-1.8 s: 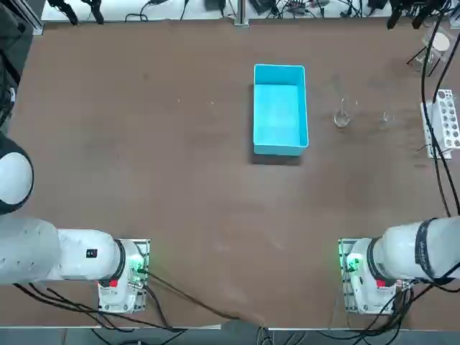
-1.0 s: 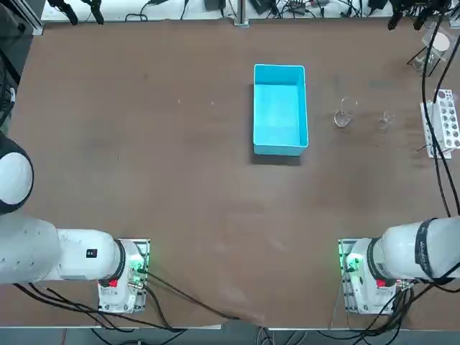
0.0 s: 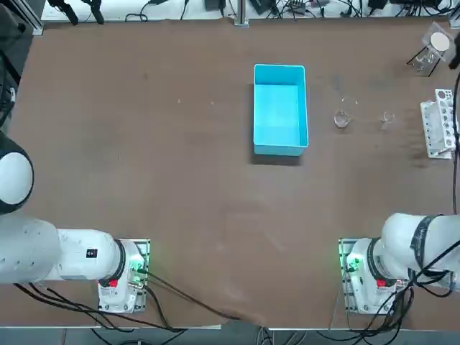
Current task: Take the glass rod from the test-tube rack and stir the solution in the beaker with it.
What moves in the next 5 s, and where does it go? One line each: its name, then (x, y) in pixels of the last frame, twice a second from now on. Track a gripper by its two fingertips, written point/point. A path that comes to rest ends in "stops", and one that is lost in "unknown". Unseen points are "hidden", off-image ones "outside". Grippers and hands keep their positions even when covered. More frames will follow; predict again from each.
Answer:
glass rod: (443, 108) (443, 108) (443, 108) (443, 108) (443, 108) (443, 108) (443, 108) (443, 108) (443, 108) (445, 108) (452, 104)
right gripper: (452, 68)/(459, 78) (450, 91)/(459, 104) (443, 106)/(457, 119) (438, 116)/(454, 129) (441, 117)/(456, 127) (443, 118)/(456, 124) (442, 119)/(454, 123) (443, 120)/(453, 123) (444, 120)/(450, 122) (448, 117)/(453, 119) (451, 114)/(456, 116)

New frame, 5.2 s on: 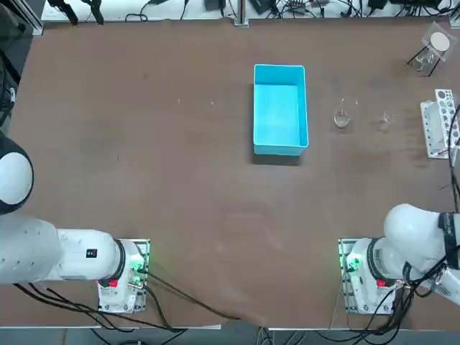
glass rod: (457, 101) hidden (412, 65) (370, 79) (363, 87) (357, 99) (354, 107) (351, 110) (349, 109) (346, 106) (344, 103)
right gripper: outside outside (413, 55)/(418, 57) (370, 70)/(376, 73) (362, 78)/(367, 81) (357, 91)/(363, 94) (355, 100)/(360, 103) (352, 104)/(357, 107) (349, 102)/(354, 105) (346, 98)/(351, 101) (345, 95)/(350, 98)

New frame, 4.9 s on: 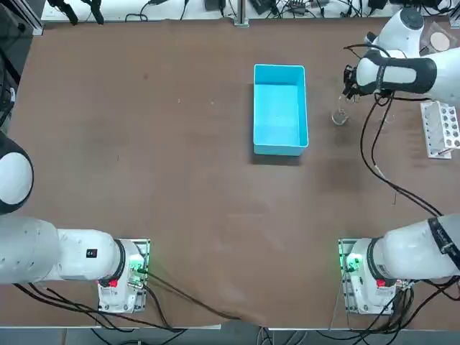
glass rod: (344, 103) (345, 103) (349, 103) (354, 107) (353, 110) (350, 107) (349, 105) (348, 103) (350, 103) (354, 105) (357, 105)
right gripper: (344, 95)/(349, 98) (348, 93)/(353, 97) (353, 95)/(358, 98) (357, 101)/(362, 104) (356, 103)/(361, 106) (352, 100)/(357, 103) (351, 97)/(356, 100) (350, 95)/(355, 98) (353, 93)/(358, 97) (356, 97)/(362, 101) (359, 98)/(364, 102)

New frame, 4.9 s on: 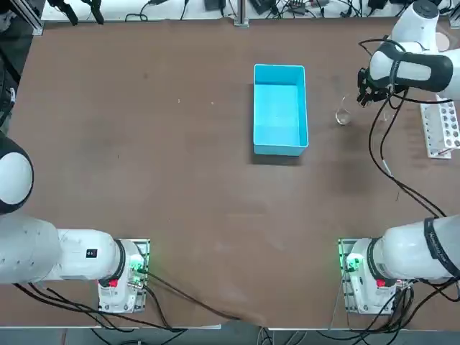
glass rod: (356, 108) (359, 98) (362, 88) (366, 78) (410, 72) (440, 74) hidden hidden (456, 102) stops
right gripper: (359, 101)/(364, 105) (362, 90)/(367, 93) (364, 78)/(370, 81) (367, 66)/(373, 70) (415, 59)/(420, 63) (446, 60)/(452, 64) outside outside outside outside outside

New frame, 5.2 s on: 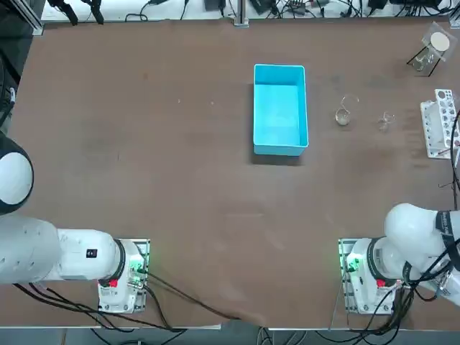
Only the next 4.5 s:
glass rod: (454, 103) (453, 104) (449, 107) (446, 109) stops
right gripper: outside outside outside (449, 116)/(455, 120) (446, 118)/(454, 122) (442, 113)/(456, 121) (424, 78)/(442, 84) (406, 44)/(428, 46) (391, 20)/(417, 20) (387, 29)/(413, 29)

